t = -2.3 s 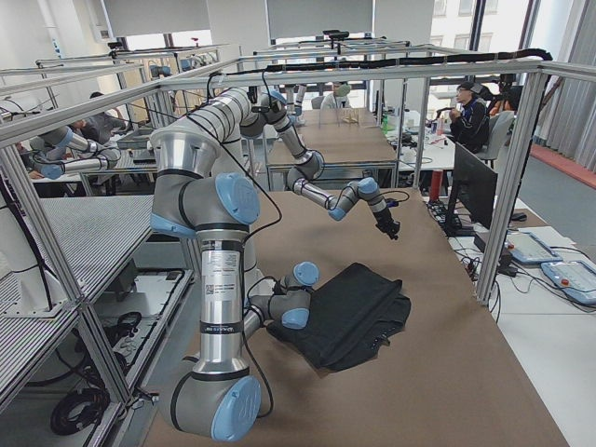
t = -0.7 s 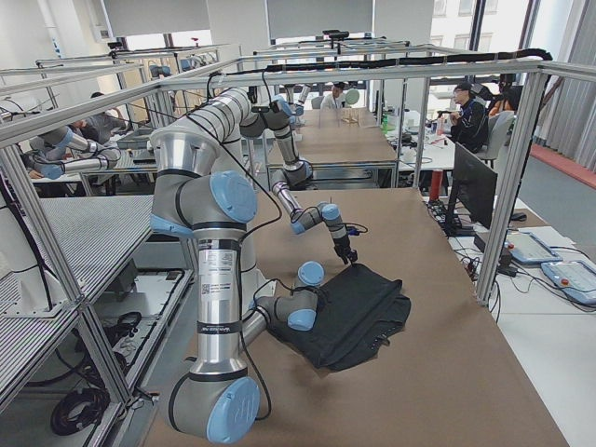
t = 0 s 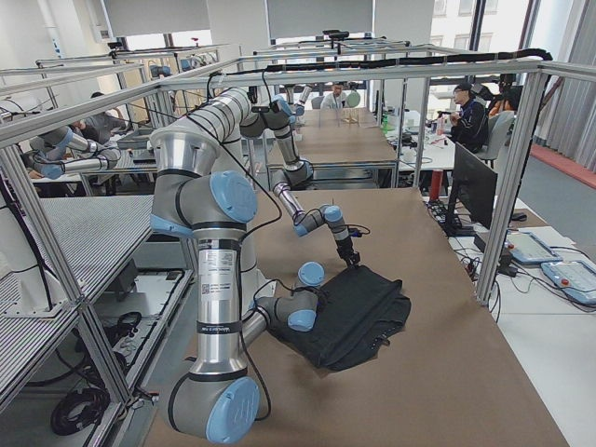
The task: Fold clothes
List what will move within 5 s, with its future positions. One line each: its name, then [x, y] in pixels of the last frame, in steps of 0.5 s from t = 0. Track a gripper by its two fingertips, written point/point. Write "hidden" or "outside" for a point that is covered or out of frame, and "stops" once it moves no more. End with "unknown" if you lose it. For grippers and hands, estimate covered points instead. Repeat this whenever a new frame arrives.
black garment: [346, 318] [354, 313] [361, 309] [368, 305] [377, 307] [382, 309] stops
left gripper: [309, 315]/[311, 313] [314, 314]/[316, 313] [319, 314]/[321, 312] [324, 314]/[325, 312] [325, 314]/[327, 313] [327, 315]/[330, 313] [329, 317]/[334, 313] [326, 314]/[330, 311] [323, 311]/[326, 309] stops
right gripper: [354, 268]/[357, 267] [368, 266]/[371, 265] [382, 263]/[385, 262] [396, 260]/[399, 259] [418, 266]/[421, 265] [433, 269]/[437, 268] [439, 267]/[444, 265] [428, 262]/[432, 260] [418, 258]/[421, 256] [407, 253]/[410, 251] [405, 253]/[408, 251]

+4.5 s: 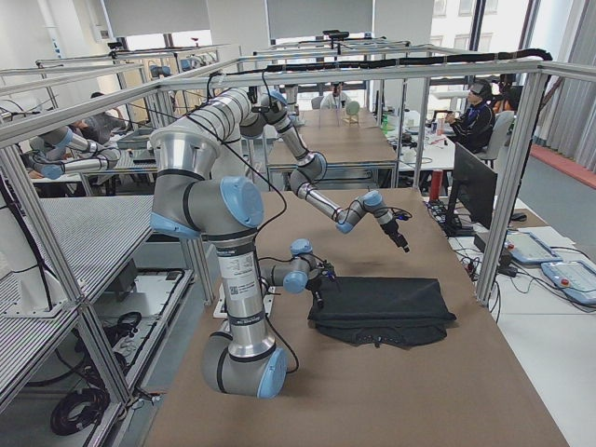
black garment: [383, 311] [383, 311] [383, 311] [383, 311] [383, 311] [379, 312] [372, 315] [364, 317] [359, 318] stops
left gripper: [319, 307]/[322, 306] [320, 310]/[323, 309] [320, 312]/[323, 311] [320, 315]/[323, 314] [320, 315]/[323, 314] [318, 316]/[321, 315] [316, 320]/[319, 319] [314, 323]/[317, 322] [314, 326]/[317, 325] [319, 329]/[322, 328] [324, 332]/[326, 331]

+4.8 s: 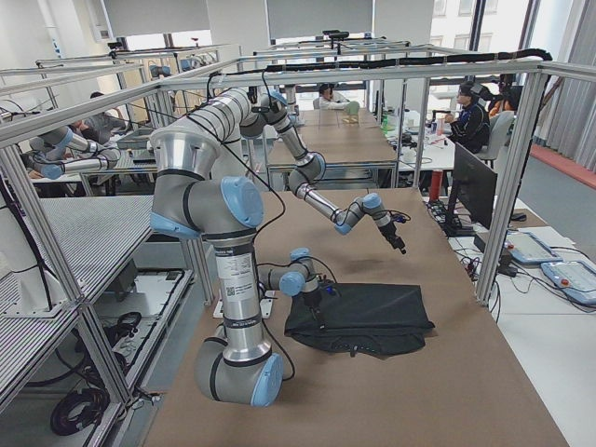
left gripper: [321, 331]/[324, 330] [326, 333]/[329, 332] [332, 334]/[334, 333] [338, 331]/[340, 330] [344, 329]/[346, 328] [348, 328]/[351, 327] [347, 332]/[350, 331] [346, 336]/[349, 335] [346, 340]/[349, 339] [352, 336]/[354, 335] [357, 333]/[360, 332]

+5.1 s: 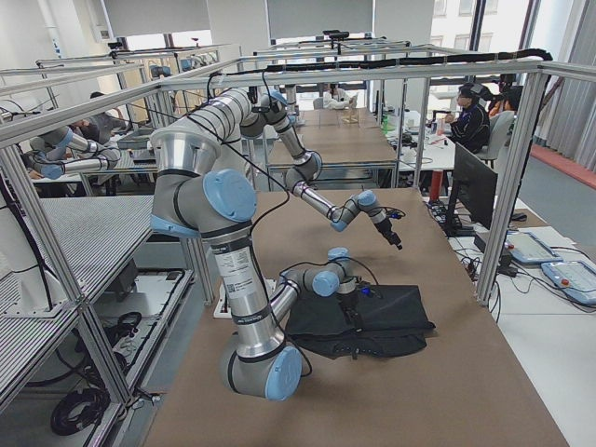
left gripper: [359, 332]/[361, 332] [374, 338]/[377, 337] [389, 343]/[392, 342] [397, 345]/[399, 344] [354, 330]/[356, 329] [318, 334]/[322, 331] [284, 339]/[289, 334] [287, 340]/[290, 336] [289, 340]/[292, 337] [291, 341]/[293, 339] [290, 334]/[292, 332]
right gripper: [399, 250]/[401, 248] [399, 250]/[401, 248] [399, 250]/[401, 248] [398, 249]/[401, 248] [398, 248]/[401, 246] [396, 250]/[399, 248] [394, 252]/[397, 250] [392, 252]/[395, 250] [390, 252]/[392, 250] [388, 251]/[390, 250] [370, 255]/[375, 254]

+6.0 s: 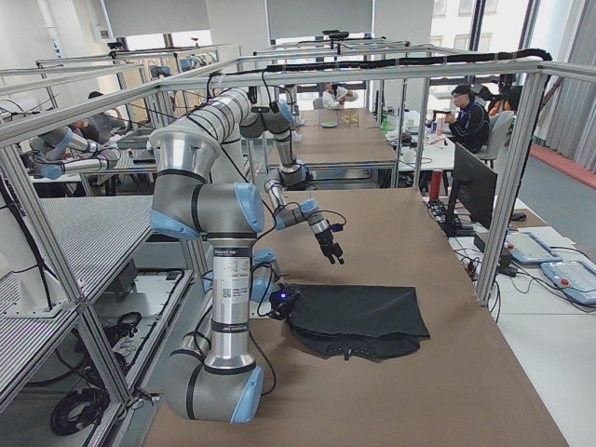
black garment: [358, 320] [358, 320] [358, 320] [359, 320] [361, 319] [362, 317] [368, 316] [378, 315] [387, 315] stops
left gripper: [286, 320]/[288, 318] [287, 321]/[288, 319] [287, 321]/[289, 319] [289, 320]/[291, 319] [300, 314]/[302, 312] [310, 307]/[312, 305] [337, 308]/[339, 306] [379, 317]/[380, 315] [416, 325]/[418, 323] [423, 330]/[426, 328] [429, 334]/[433, 333]
right gripper: [332, 264]/[342, 264] [320, 271]/[327, 271] [308, 279]/[313, 278] [299, 285]/[302, 284] [307, 275]/[310, 275] [315, 266]/[318, 265] [339, 264]/[342, 263] [379, 268]/[382, 267] [412, 272]/[415, 271] [402, 277]/[408, 275] [392, 282]/[400, 280]

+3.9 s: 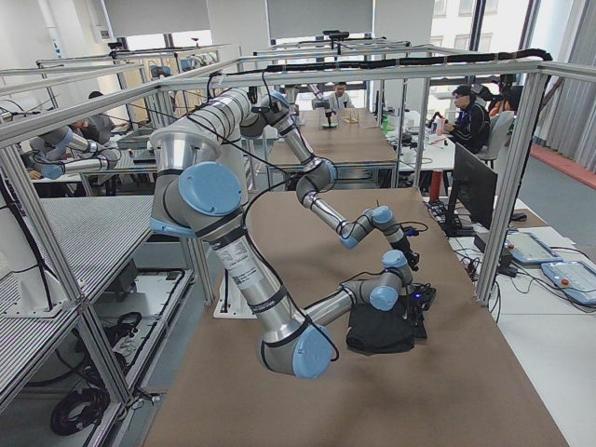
left gripper: [415, 324]/[417, 322] [422, 329]/[425, 327] [428, 334]/[432, 333] [434, 339]/[439, 338] [434, 342]/[439, 342] [432, 348]/[438, 348] [429, 356]/[438, 358] [428, 357]/[438, 359] [428, 352]/[437, 354] [427, 348]/[436, 351] [425, 348]/[434, 350]
right gripper: [413, 271]/[416, 270] [403, 276]/[409, 275] [393, 281]/[401, 279] [386, 286]/[396, 283] [394, 285]/[404, 282] [406, 280]/[418, 278] [424, 272]/[437, 270] [397, 286]/[408, 284] [393, 286]/[404, 283] [396, 282]/[407, 280] [398, 280]/[409, 278]

